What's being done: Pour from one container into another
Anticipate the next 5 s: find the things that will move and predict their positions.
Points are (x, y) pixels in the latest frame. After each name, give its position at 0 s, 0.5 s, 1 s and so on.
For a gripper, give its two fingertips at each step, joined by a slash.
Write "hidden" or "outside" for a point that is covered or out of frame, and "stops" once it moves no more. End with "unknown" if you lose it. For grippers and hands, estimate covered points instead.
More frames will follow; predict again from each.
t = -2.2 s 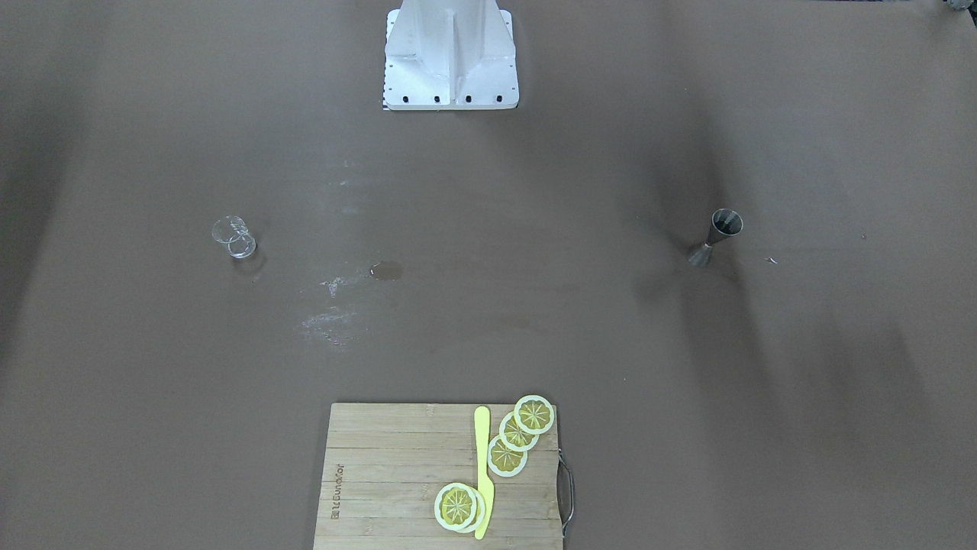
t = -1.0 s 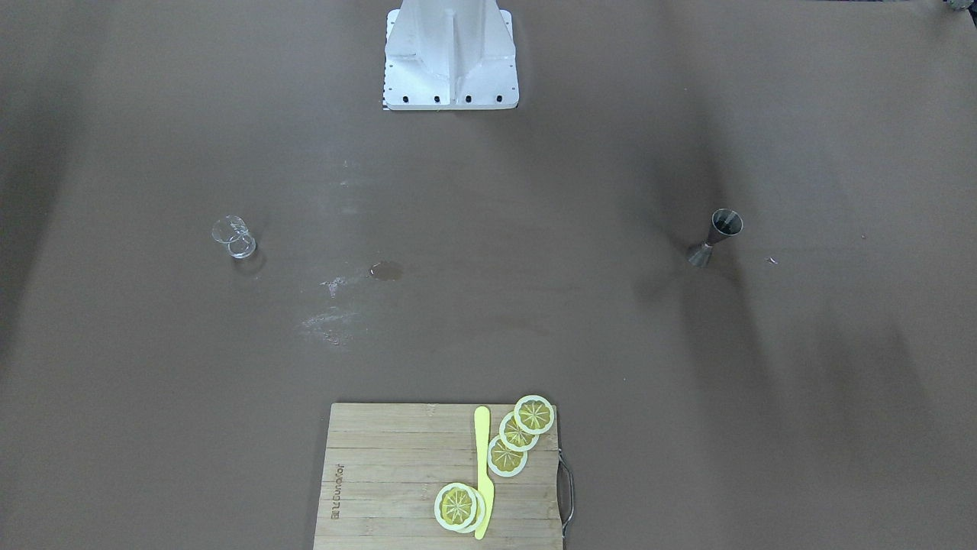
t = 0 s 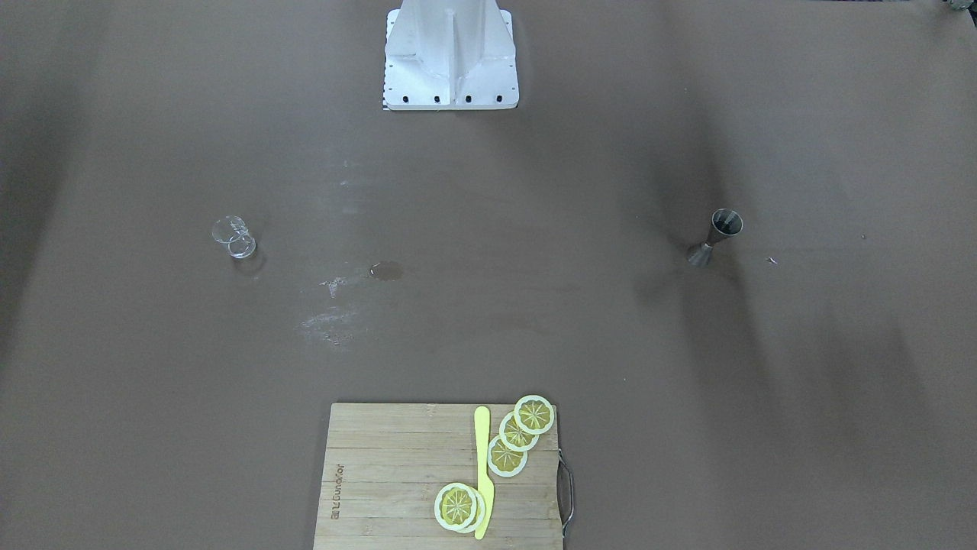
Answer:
robot's left gripper: outside outside outside outside outside outside outside outside outside outside outside/(917, 217)
robot's right gripper: outside outside outside outside outside outside outside outside outside outside (20, 230)/outside

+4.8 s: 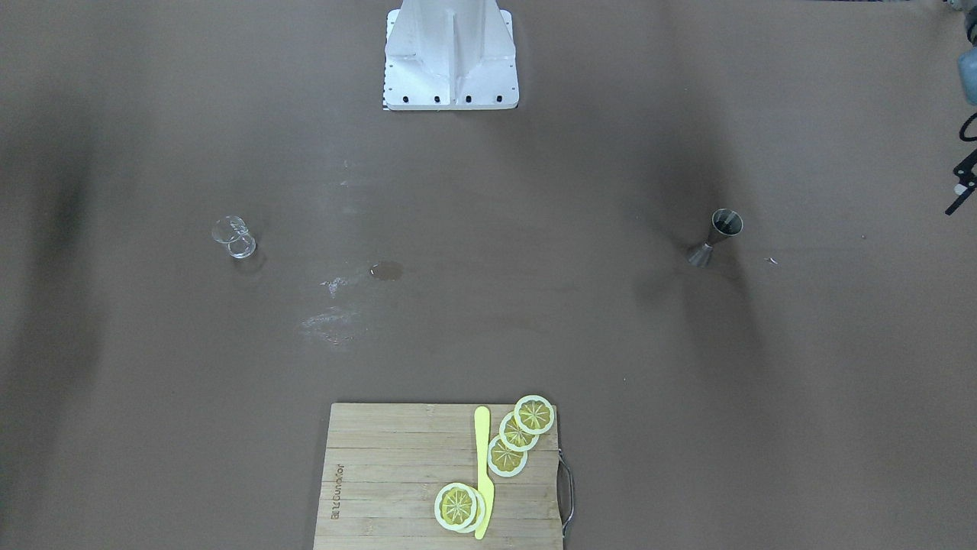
robot's left gripper: outside/(957, 214) (892, 228)/(833, 200) (833, 196)/(779, 174) (817, 182)/(762, 164) (819, 180)/(763, 165) (808, 176)/(751, 171) (805, 176)/(747, 178) (804, 176)/(749, 181) (780, 172)/(729, 172) (761, 175)/(714, 175) (761, 195)/(716, 199)
robot's right gripper: (4, 229)/outside (60, 230)/(20, 283) (113, 241)/(83, 293) (166, 236)/(145, 284) (188, 216)/(173, 262) (202, 220)/(188, 265) (220, 222)/(205, 268) (236, 212)/(224, 257) (244, 214)/(233, 259) (253, 225)/(243, 268) (253, 228)/(244, 267)

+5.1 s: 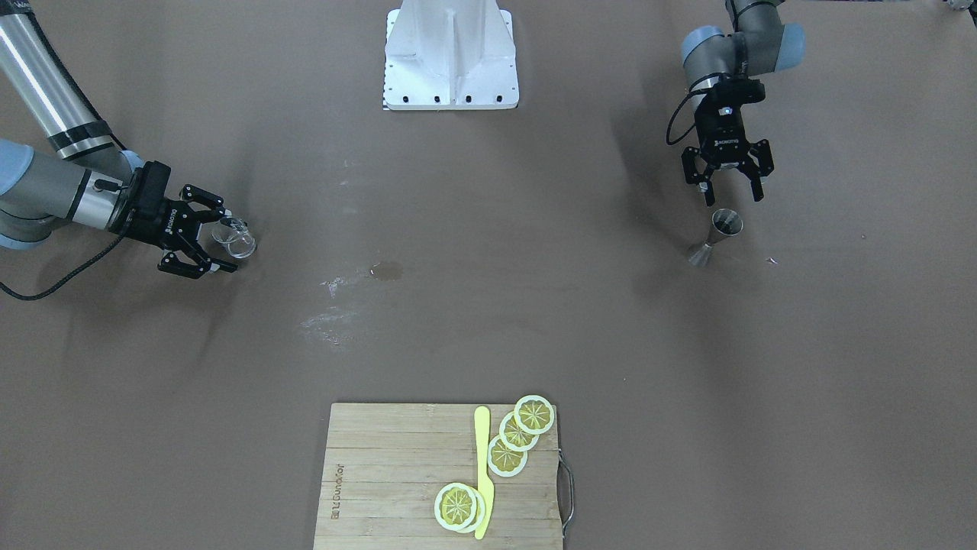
clear glass measuring cup: (234, 237) (232, 239) (231, 242) (213, 251) (179, 267) (145, 283) (138, 298) (152, 278) (162, 253) (160, 226) (171, 217)
steel jigger: (716, 237) (716, 237) (716, 237) (716, 237) (716, 237) (716, 237) (722, 235) (710, 236) (689, 238) (641, 243) (581, 257)
robot's left gripper: (759, 200)/(714, 204) (746, 216)/(703, 221) (744, 236)/(703, 243) (742, 241)/(701, 249) (746, 247)/(705, 256) (744, 251)/(708, 260) (733, 258)/(719, 261) (727, 259)/(715, 262) (702, 262)/(691, 264) (655, 270)/(643, 272) (592, 282)/(579, 283)
robot's right gripper: (253, 229)/(244, 267) (254, 231)/(245, 266) (254, 235)/(247, 263) (236, 245)/(229, 270) (195, 261)/(186, 289) (173, 277)/(161, 307) (170, 291)/(156, 324) (189, 277)/(173, 312) (200, 249)/(181, 286) (198, 222)/(178, 259) (211, 206)/(192, 243)

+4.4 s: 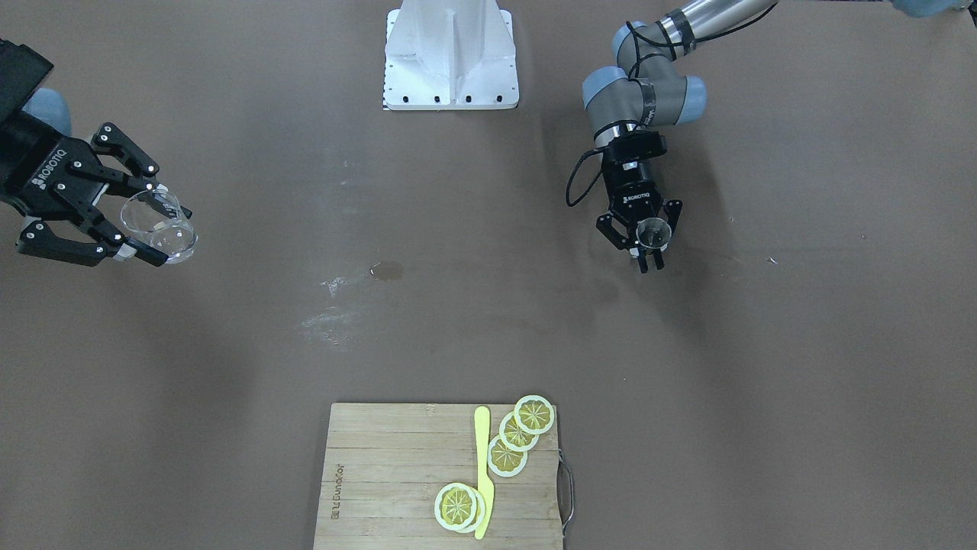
clear glass measuring cup: (159, 228) (170, 218) (181, 208) (187, 203) (188, 203) (189, 203) (200, 208) (215, 215) (240, 213) (253, 218) (261, 227)
steel jigger: (649, 241) (589, 255) (529, 270) (476, 271) (429, 261) (383, 250) (370, 247) (368, 246) (362, 243) stops
robot's left gripper: (663, 270)/(651, 272) (600, 279)/(586, 280) (522, 306)/(509, 305) (449, 319)/(436, 316) (415, 306)/(402, 302) (383, 290)/(371, 284) (368, 280)/(357, 273) (369, 281)/(358, 274) (362, 277)/(350, 270) stops
robot's right gripper: (198, 225)/(178, 262) (209, 207)/(189, 244) (221, 203)/(203, 239) (220, 197)/(205, 231) (215, 193)/(203, 227) (211, 201)/(199, 235) (221, 218)/(209, 254) (230, 222)/(220, 258) (258, 216)/(252, 252) (258, 222)/(256, 258) (261, 232)/(262, 268)

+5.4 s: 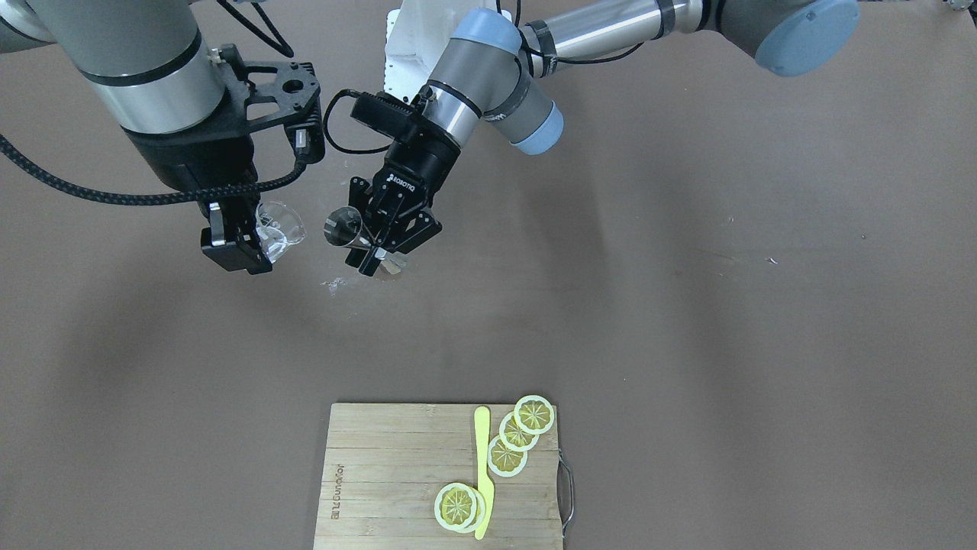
clear glass measuring cup: (270, 232) (291, 218) (302, 208) (292, 208) (283, 208) (287, 211) (290, 214) (295, 215) (299, 215) (305, 216) (315, 219)
robot's right gripper: (277, 236)/(280, 273) (296, 229)/(302, 266) (296, 202)/(306, 237) (279, 203)/(289, 237) (278, 202)/(289, 236) (284, 209)/(296, 244) (285, 209)/(299, 244) (280, 203)/(295, 239) (287, 201)/(302, 237) (292, 201)/(308, 238) (304, 205)/(319, 242)

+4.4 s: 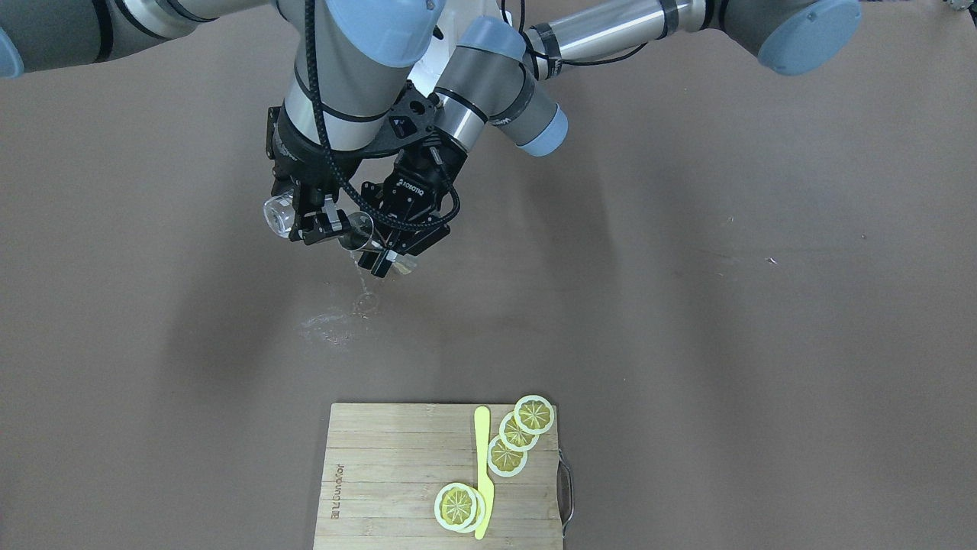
clear glass measuring cup: (304, 215) (313, 219) (323, 222) (326, 224) (326, 225) (327, 226) (286, 213) (230, 196) (171, 189) (112, 184) (112, 208)
steel jigger: (374, 244) (374, 243) (374, 242) (374, 241) (374, 241) (374, 241) (375, 241) (375, 241) (376, 241) (376, 241) (399, 242)
robot's right gripper: (292, 201)/(307, 238) (302, 205)/(317, 242) (310, 207)/(325, 245) (310, 210)/(326, 248) (313, 210)/(330, 248) (317, 214)/(334, 250) (279, 212)/(295, 248) (225, 197)/(239, 231) (169, 178)/(178, 212) (121, 185)/(122, 219) (127, 204)/(125, 236)

